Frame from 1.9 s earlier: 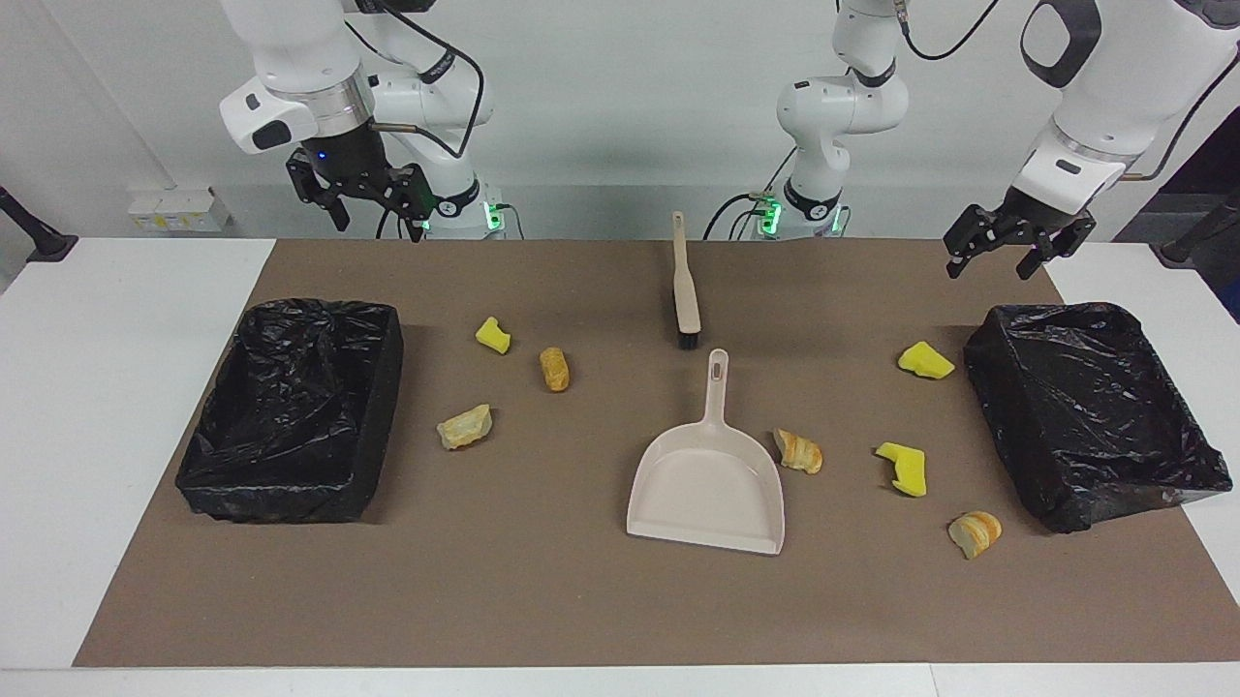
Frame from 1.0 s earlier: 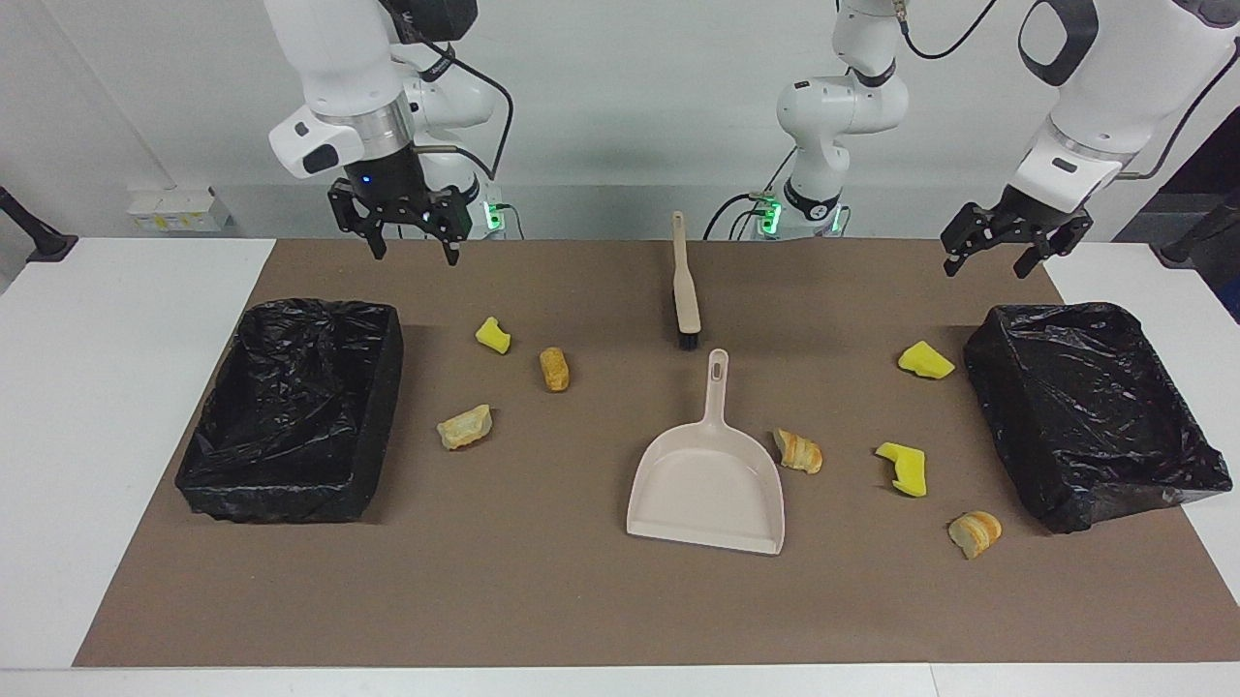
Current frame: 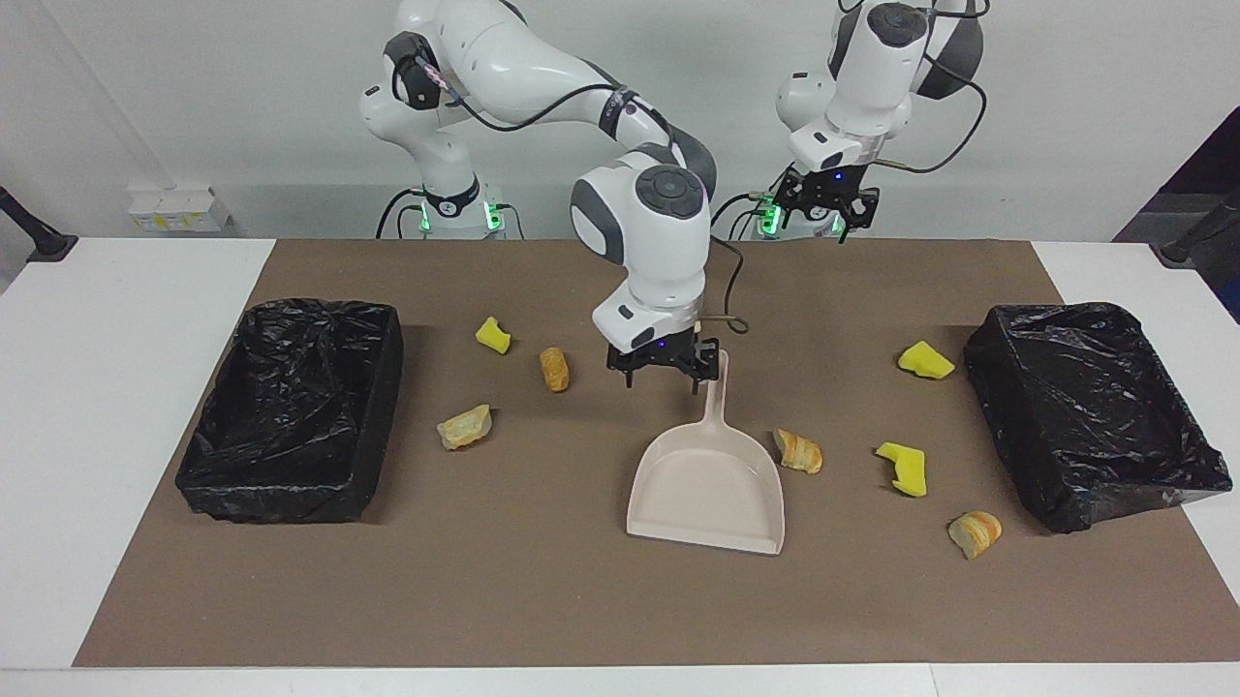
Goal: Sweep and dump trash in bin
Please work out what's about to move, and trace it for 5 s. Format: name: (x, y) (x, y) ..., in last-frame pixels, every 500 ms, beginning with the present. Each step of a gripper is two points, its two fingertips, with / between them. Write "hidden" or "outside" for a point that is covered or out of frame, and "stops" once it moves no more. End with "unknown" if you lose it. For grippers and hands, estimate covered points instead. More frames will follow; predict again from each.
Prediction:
beige dustpan: (707, 478) (707, 478) (707, 478) (707, 478) (714, 482) (713, 485) (686, 472) (667, 451) (665, 441) (672, 443) (677, 450)
beige hand brush with black bristles: hidden (684, 288) (684, 288) (684, 288) (677, 288) hidden (777, 318) (901, 345) (965, 353) (934, 380) (910, 429)
yellow-green sponge wedge: (926, 360) (926, 360) (926, 360) (926, 360) (926, 360) (926, 360) (926, 360) (926, 360) (923, 363) (909, 384) (883, 427)
robot's left gripper: (786, 226)/(839, 239) (716, 214)/(763, 226) (669, 239)/(713, 248) (656, 248)/(697, 256) (664, 253)/(686, 256) (677, 255)/(690, 256) (744, 277)/(758, 274) (862, 309)/(875, 302) (918, 306)/(931, 298) (892, 332)/(905, 327) (886, 385)/(901, 383)
robot's right gripper: (633, 384)/(692, 391) (678, 382)/(734, 385) (686, 384)/(738, 386) (699, 387)/(732, 387) (706, 388)/(725, 388) (685, 384)/(705, 382) (608, 376)/(626, 366) (561, 397)/(572, 381) (566, 413)/(573, 396) (574, 422)/(577, 404) (586, 442)/(588, 424)

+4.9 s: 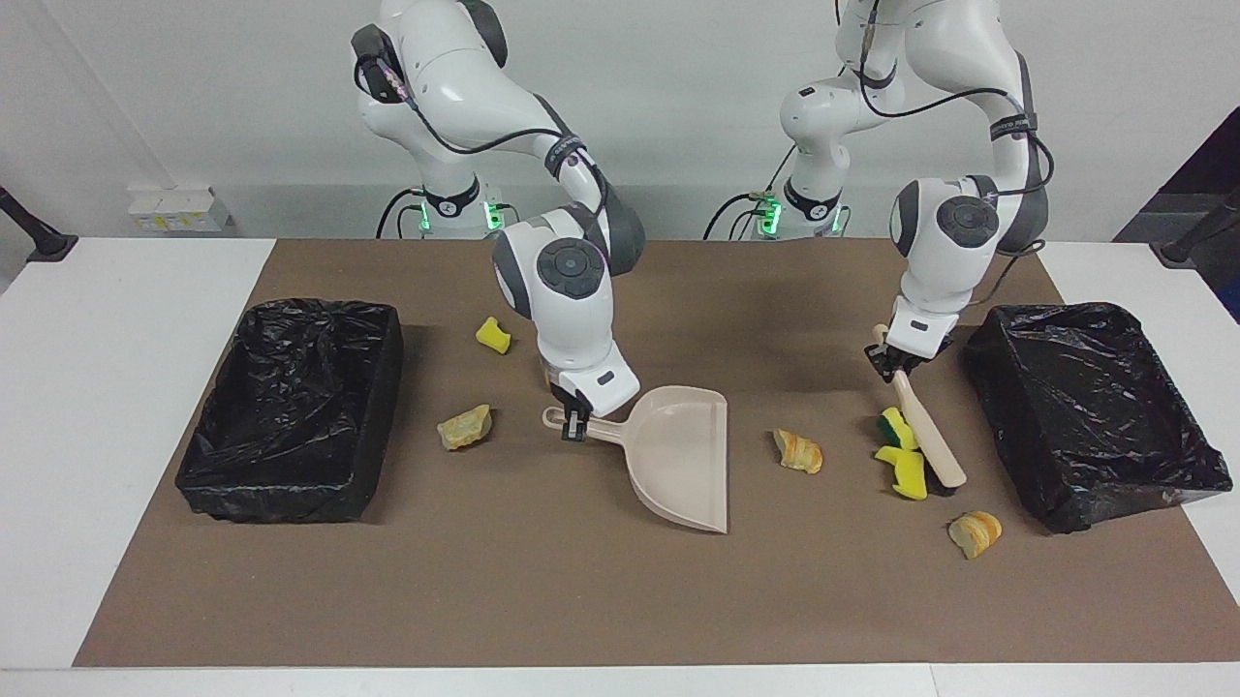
beige dustpan: (672, 451) (697, 447) (716, 445) (719, 450) (720, 454) (715, 445) (713, 441) (714, 443) (715, 450) (706, 457) (630, 450)
beige hand brush with black bristles: (924, 428) (849, 432) (788, 430) (794, 417) (932, 443) (986, 475) (937, 478) (826, 444) (804, 427) (831, 419) (805, 392)
yellow-green sponge wedge: (897, 428) (825, 425) (755, 420) (705, 417) (707, 421) (703, 410) (701, 407) (704, 405) (705, 407) (696, 412) (625, 401)
notched yellow-green sponge piece: (903, 470) (826, 478) (761, 485) (739, 487) (741, 494) (736, 482) (734, 478) (726, 476) (716, 482) (706, 492) (630, 487)
striped croissant piece: (796, 451) (777, 446) (753, 442) (727, 444) (730, 448) (724, 439) (723, 436) (720, 436) (712, 437) (700, 441) (627, 431)
rounded striped croissant piece: (975, 532) (975, 532) (975, 532) (975, 532) (975, 532) (978, 531) (907, 519) (788, 477) (743, 461) (734, 468) (661, 462)
robot's left gripper: (887, 378)/(901, 375) (868, 391)/(883, 393) (771, 379)/(785, 383) (772, 363)/(787, 364) (902, 381)/(918, 380) (980, 417)/(997, 416) (940, 425)/(957, 427) (833, 402)/(847, 407) (790, 370)/(805, 374) (817, 372)/(832, 371) (790, 335)/(805, 333)
robot's right gripper: (579, 437)/(582, 420) (606, 439)/(607, 422) (624, 431)/(625, 414) (624, 436)/(626, 419) (625, 442)/(627, 425) (622, 430)/(624, 413) (624, 429)/(625, 412) (624, 429)/(625, 412) (624, 433)/(625, 416) (620, 446)/(621, 429) (540, 442)/(543, 424)

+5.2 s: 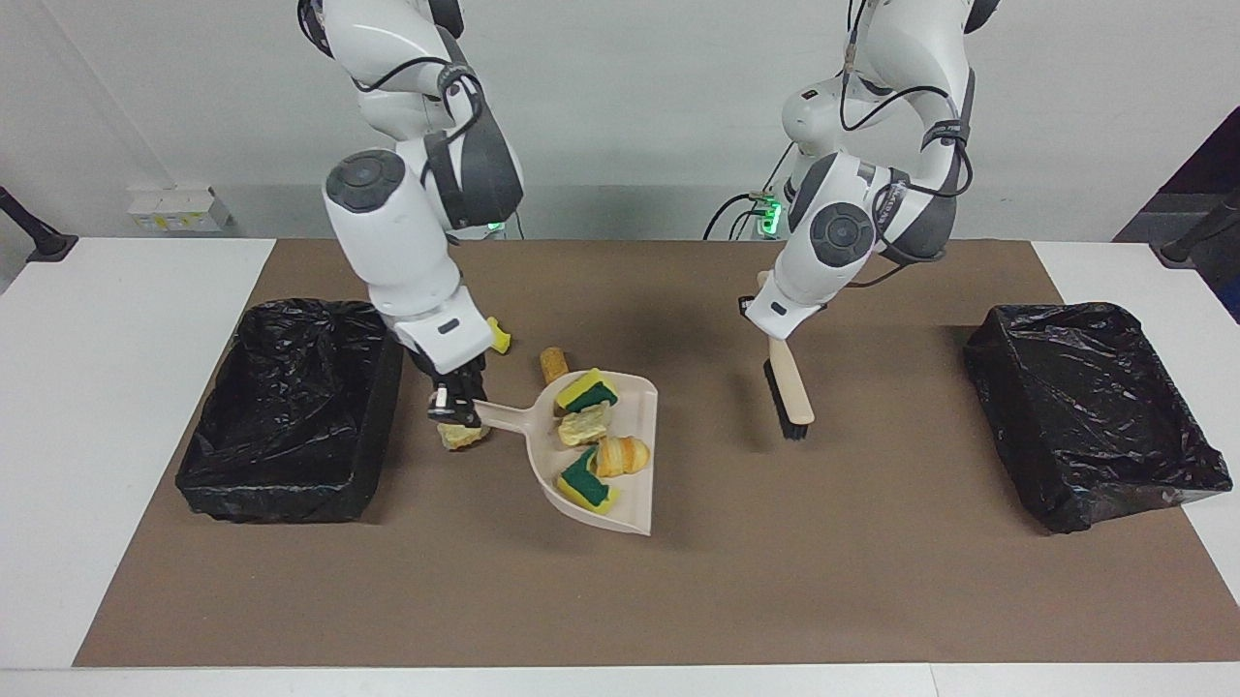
beige dustpan: (587, 445) (405, 399) (304, 380) (279, 373) (275, 368) (269, 342) (269, 320) (363, 346) (491, 382) (609, 427) (700, 475)
beige hand brush with black bristles: (785, 378) (725, 335) (704, 299) (711, 303) (706, 307) (688, 301) (684, 297) (684, 294) (684, 294) (684, 294) hidden
yellow-green sponge wedge: (585, 393) (416, 347) (320, 334) (304, 329) (313, 329) (332, 337) (337, 352) hidden (337, 352) stops
notched yellow-green sponge piece: (585, 482) (399, 438) (290, 411) (265, 403) (266, 405) (294, 404) (307, 403) (315, 401) stops
striped croissant piece: (585, 424) (409, 378) (310, 361) (291, 355) (308, 357) (354, 365) stops
rounded striped croissant piece: (620, 457) (440, 411) (333, 392) (305, 388) (306, 389) (325, 389) stops
robot's left gripper: (765, 322)/(779, 321) (708, 286)/(722, 285) (680, 259)/(693, 257) (676, 269)/(688, 265) (674, 269)/(685, 266) (665, 259)/(678, 258) (686, 277)/(729, 271) (780, 320)/(826, 307) (875, 327)/(927, 318) (886, 333)/(939, 324) (909, 331)/(966, 325)
robot's right gripper: (479, 426)/(485, 407) (287, 380)/(297, 361) (180, 347)/(192, 330) (152, 329)/(164, 313) (164, 322)/(175, 305) (181, 286)/(194, 269) (140, 215)/(156, 200) (284, 254)/(302, 243) (483, 296)/(502, 289) (622, 352)/(642, 350) (691, 384)/(710, 385)

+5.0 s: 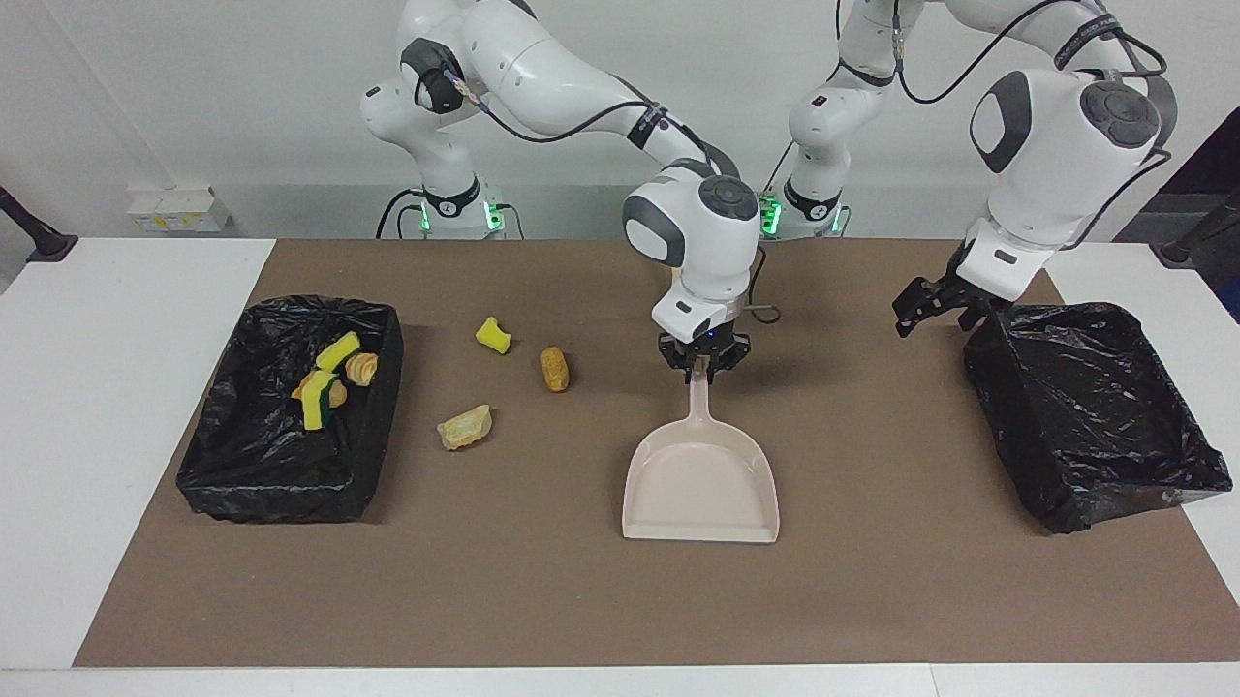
robot's left gripper: (907, 331)/(964, 325) (945, 320)/(1005, 312) (950, 286)/(1012, 276) (966, 273)/(1027, 267) (953, 263)/(1015, 259) (936, 252)/(1001, 254) (937, 252)/(1002, 254) (934, 252)/(999, 254) (795, 315)/(856, 326) (694, 379)/(748, 390) (683, 384)/(731, 393)
robot's right gripper: (690, 383)/(709, 383) (695, 389)/(716, 389) (657, 378)/(706, 382) (494, 315)/(558, 332) (394, 254)/(461, 267) (367, 253)/(435, 264) (361, 254)/(427, 265) (391, 256)/(456, 266) (498, 259)/(557, 267) (606, 250)/(656, 255) (647, 250)/(691, 251)

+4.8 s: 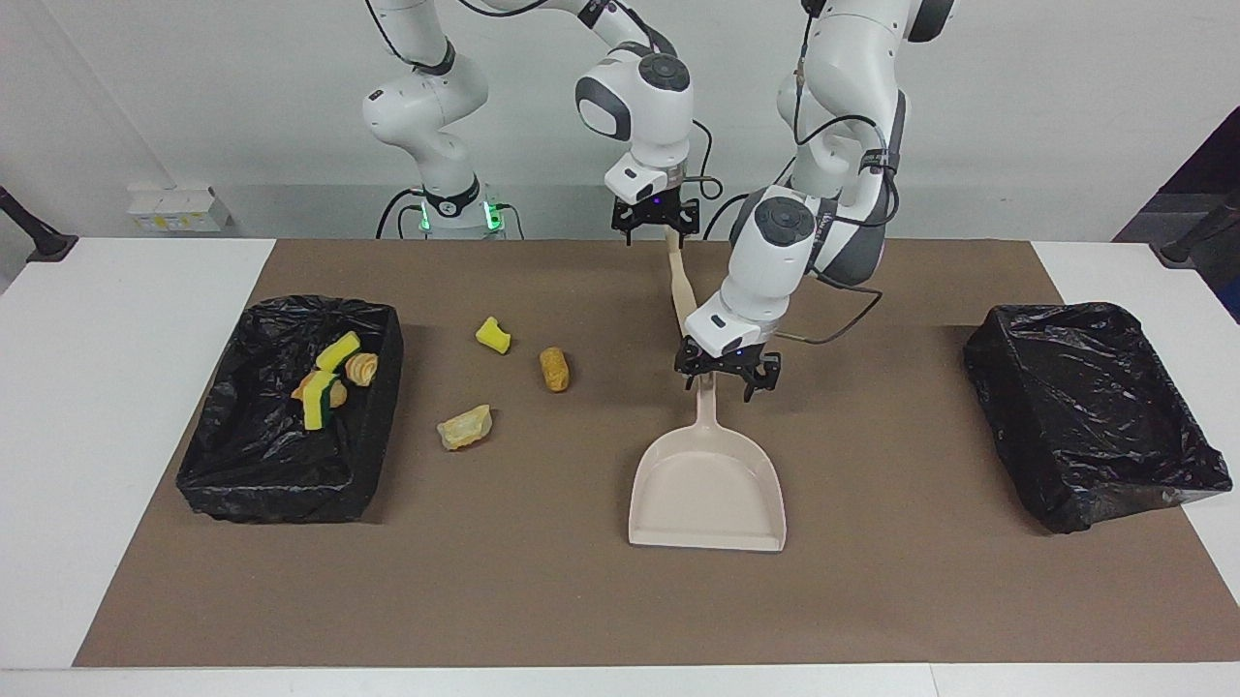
beige dustpan: (707, 480) (686, 484) (718, 501) (766, 517) (772, 463) (706, 397) (687, 374) (683, 369) (683, 370) (699, 389) (711, 400)
beige hand brush with black bristles: (684, 294) (684, 294) (678, 294) (674, 298) (534, 303) (453, 309) (472, 312) (577, 329) (643, 332) (599, 368) (483, 419)
small yellow sponge piece: (492, 335) (492, 335) (492, 335) (492, 335) hidden (492, 335) (504, 335) (645, 350) (711, 368) (725, 386) (740, 395)
small golden-brown bread roll: (554, 368) (554, 368) (554, 368) (554, 368) (554, 368) (554, 368) (554, 368) (616, 377) (668, 383) (694, 397) (708, 407)
robot's left gripper: (688, 386)/(740, 396) (689, 387)/(708, 390) (732, 401)/(751, 405) (817, 412)/(836, 421) (858, 396)/(871, 411) (785, 356)/(791, 372) (774, 340)/(778, 356) (770, 342)/(774, 357) (768, 347)/(772, 361) (794, 359)/(801, 374) (804, 363)/(811, 378)
robot's right gripper: (639, 246)/(685, 247) (653, 251)/(689, 251) (667, 249)/(680, 249) (640, 248)/(654, 249) (549, 248)/(562, 252) (460, 251)/(473, 255) (504, 262)/(517, 265) (594, 286)/(607, 287) (642, 274)/(656, 273) (602, 305)/(616, 304) (463, 361)/(479, 363)

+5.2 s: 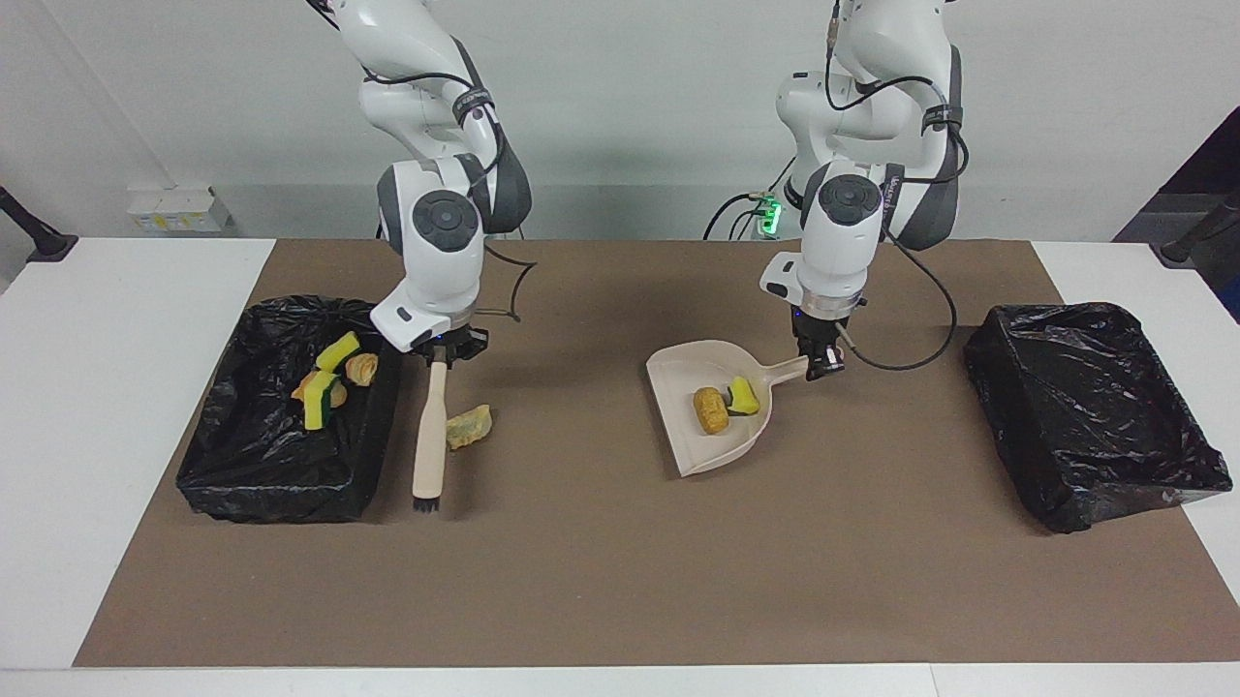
beige dustpan: (713, 401) (703, 396) (692, 386) (687, 381) (696, 392) (718, 406) (773, 407) (884, 393) (970, 375) (1026, 354) (1075, 335)
beige hand brush with black bristles: (430, 436) (441, 430) (522, 404) (608, 366) (642, 340) (651, 330) (666, 313) (687, 295) (687, 301) stops
small yellow sponge piece: (742, 397) (732, 390) (721, 378) (715, 374) (722, 387) (744, 400) (800, 400) (916, 388) (1002, 374) (1057, 354) (1108, 335)
small golden-brown bread roll: (711, 409) (701, 403) (691, 392) (689, 388) (699, 398) (720, 410) (776, 412) (890, 398) (975, 381) (1030, 360) (1079, 341)
pale bread chunk: (463, 426) (477, 423) (555, 409) (641, 395) (671, 397) (691, 410) (744, 409) (855, 394) (939, 375) (992, 352) (1040, 333)
robot's left gripper: (804, 363)/(812, 378) (786, 355)/(794, 369) (774, 334)/(782, 348) (768, 338)/(776, 352) (774, 352)/(782, 366) (806, 370)/(815, 385) (882, 366)/(892, 382) (982, 350)/(994, 368) (1093, 341)/(1105, 358) (1195, 305)/(1206, 322) outside
robot's right gripper: (430, 364)/(446, 365) (442, 363)/(457, 364) (546, 338)/(560, 339) (608, 304)/(622, 304) (635, 283)/(649, 283) (643, 269)/(657, 268) (667, 245)/(681, 244) (680, 246)/(693, 246) (677, 257)/(690, 256) (674, 271)/(695, 270) (637, 285)/(688, 287)

